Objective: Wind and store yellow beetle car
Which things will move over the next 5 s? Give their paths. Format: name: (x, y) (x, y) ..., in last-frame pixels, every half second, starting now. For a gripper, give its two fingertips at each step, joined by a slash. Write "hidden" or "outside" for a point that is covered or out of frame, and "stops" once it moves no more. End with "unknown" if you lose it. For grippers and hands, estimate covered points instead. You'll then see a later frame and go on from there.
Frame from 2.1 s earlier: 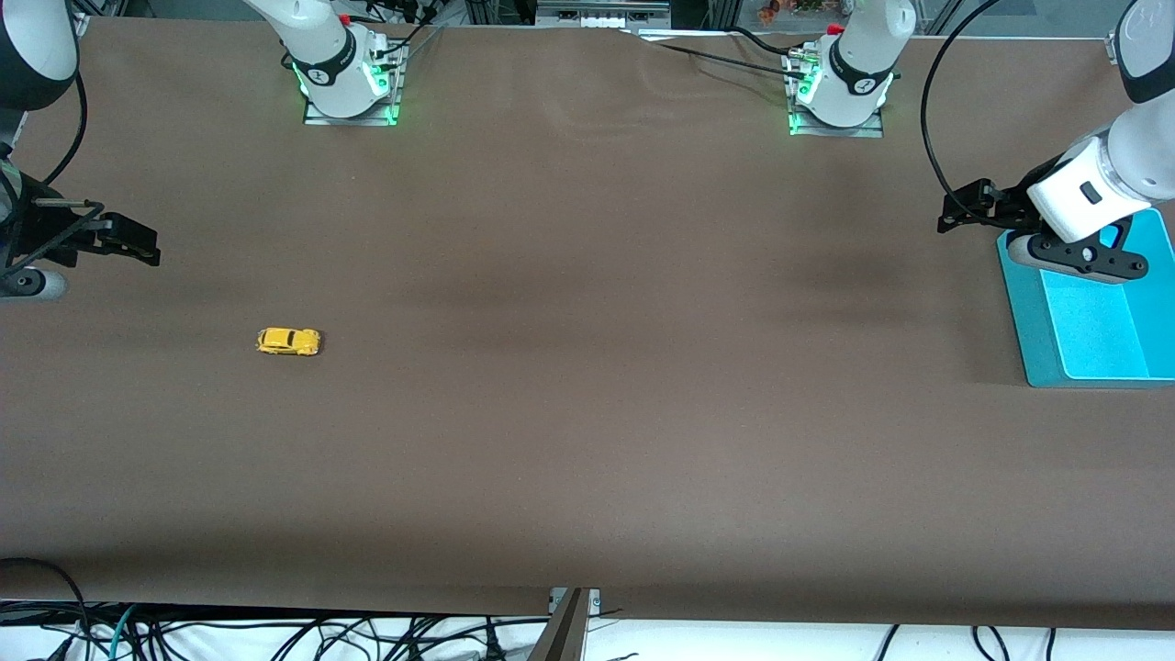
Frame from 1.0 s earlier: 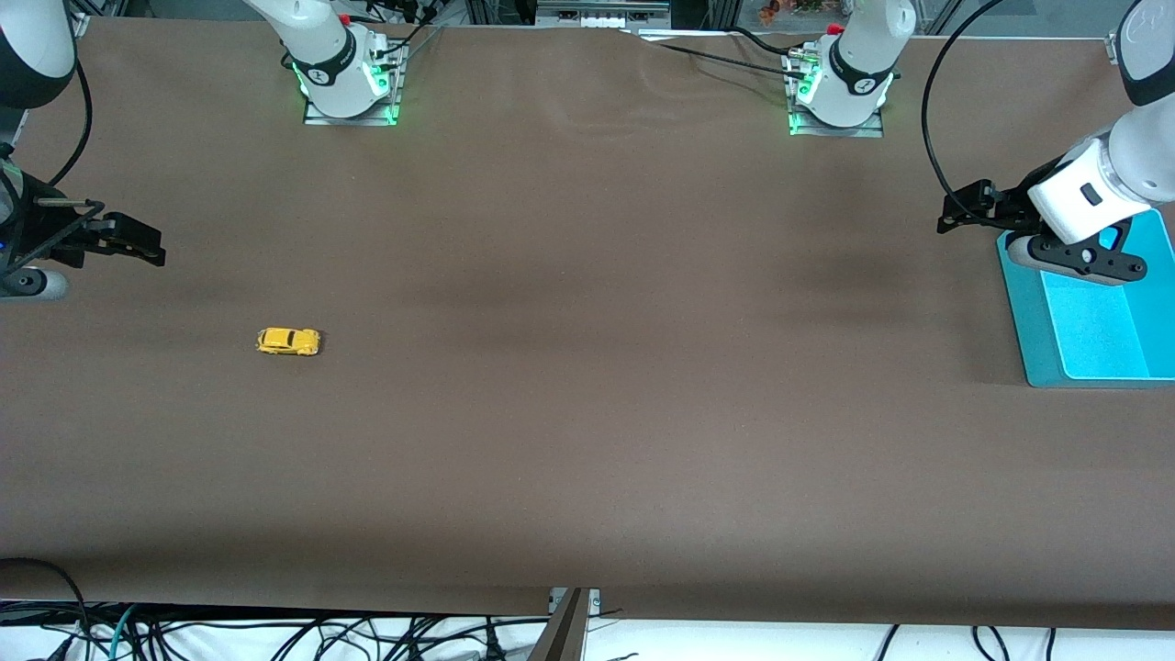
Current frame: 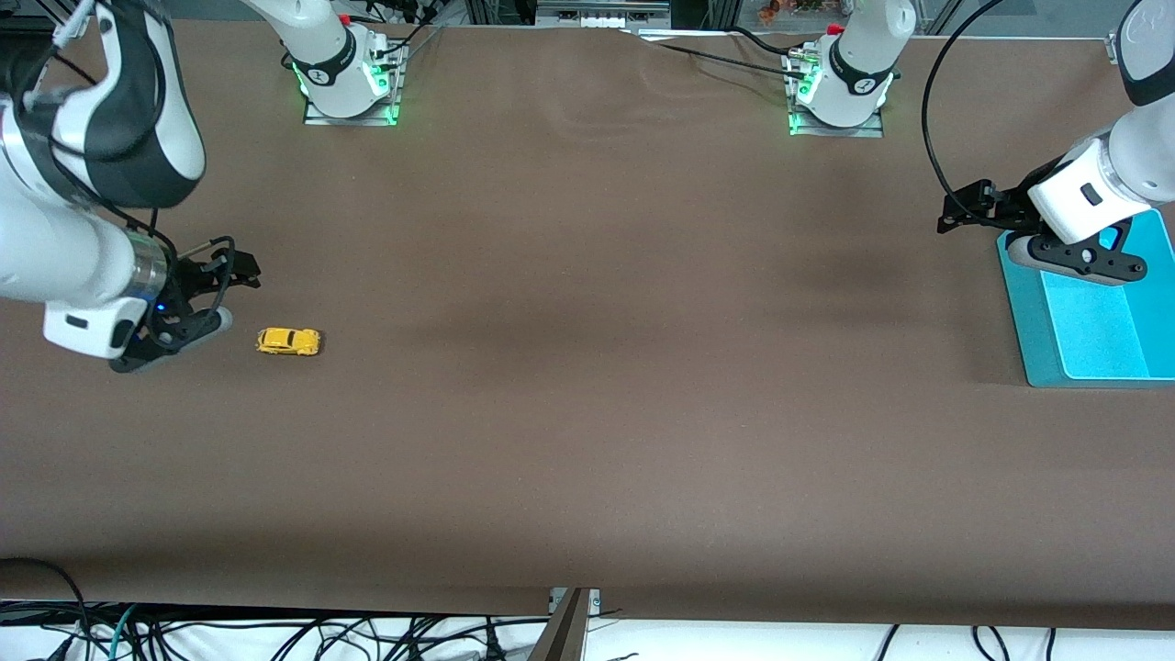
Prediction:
yellow beetle toy car: (288, 342) (288, 342) (288, 342) (288, 342) (289, 342) (295, 342) (289, 341) (255, 338) (256, 338) (317, 337) (545, 332)
robot's right gripper: (192, 309)/(251, 281) (230, 354)/(261, 305) (236, 363)/(252, 314) (253, 357)/(268, 311) (263, 354)/(275, 315) (275, 346)/(280, 328) (282, 347)/(287, 329) (216, 345)/(220, 327) (194, 345)/(198, 328) (206, 370)/(214, 327) (203, 372)/(211, 328)

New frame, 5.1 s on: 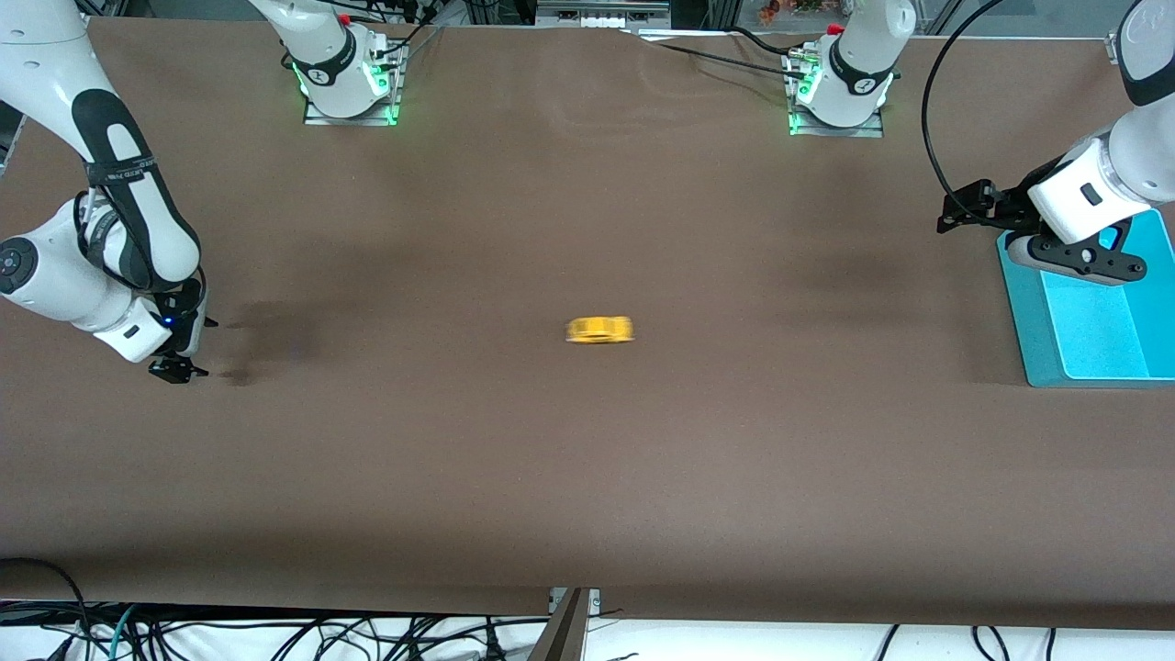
yellow beetle toy car: (600, 330) (811, 321) (951, 313) (974, 311) stops
robot's right gripper: (203, 372)/(211, 328) (204, 372)/(212, 328) (204, 373)/(213, 328) (198, 379)/(209, 334) (189, 407)/(216, 359) (248, 412)/(290, 376) (303, 392)/(352, 373) (260, 371)/(318, 357) (133, 332)/(203, 323) (44, 267)/(120, 264) (49, 219)/(122, 222)

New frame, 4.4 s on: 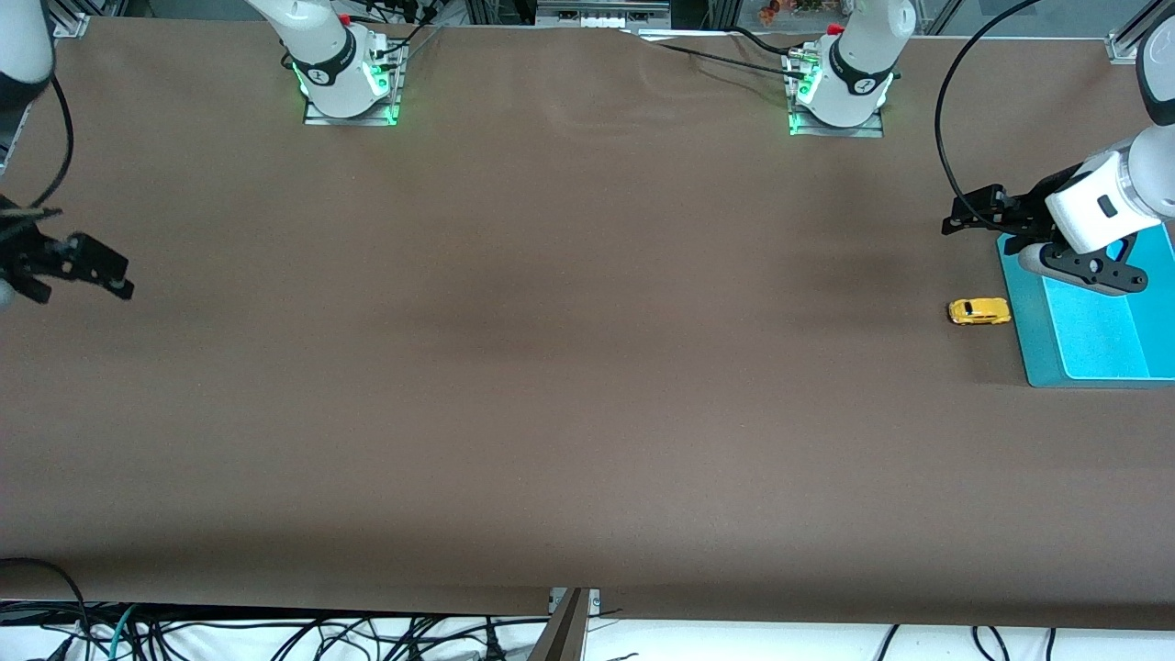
yellow beetle toy car: (979, 310) (979, 310) (979, 310) (979, 310) (979, 310) (978, 308) (976, 303) (977, 296) (1014, 280) (1090, 254) (1081, 267)
robot's left gripper: (947, 227)/(1004, 245) (950, 227)/(1008, 247) (990, 229)/(1045, 260) (1001, 265)/(1036, 306) (990, 293)/(1013, 339) (977, 285)/(990, 330) (973, 275)/(987, 317) (970, 291)/(977, 312) (1017, 260)/(1023, 285) (1096, 242)/(1102, 267) (1082, 257)/(1089, 278)
robot's right gripper: (52, 297)/(127, 293) (45, 221)/(119, 223) (54, 221)/(127, 225) (59, 228)/(131, 231) stops

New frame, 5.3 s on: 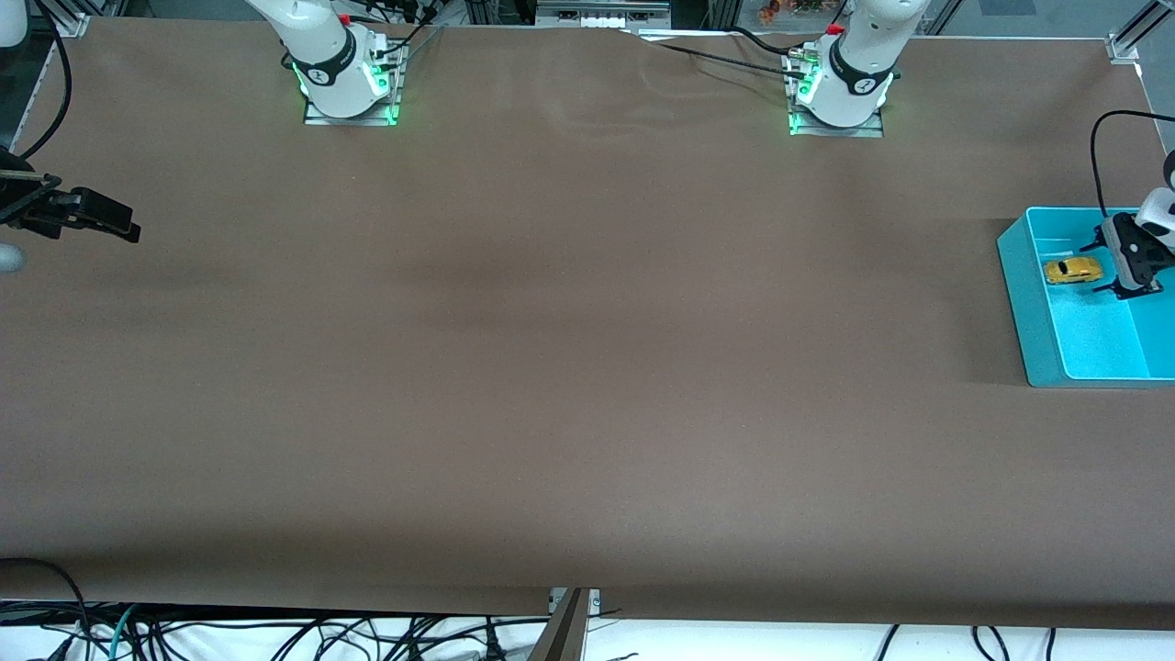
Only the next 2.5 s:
robot's left gripper: (1087, 253)/(1100, 289) (1142, 223)/(1169, 275) (1066, 216)/(1120, 264) (977, 217)/(1043, 254) (967, 228)/(1041, 249) (956, 225)/(1030, 237)

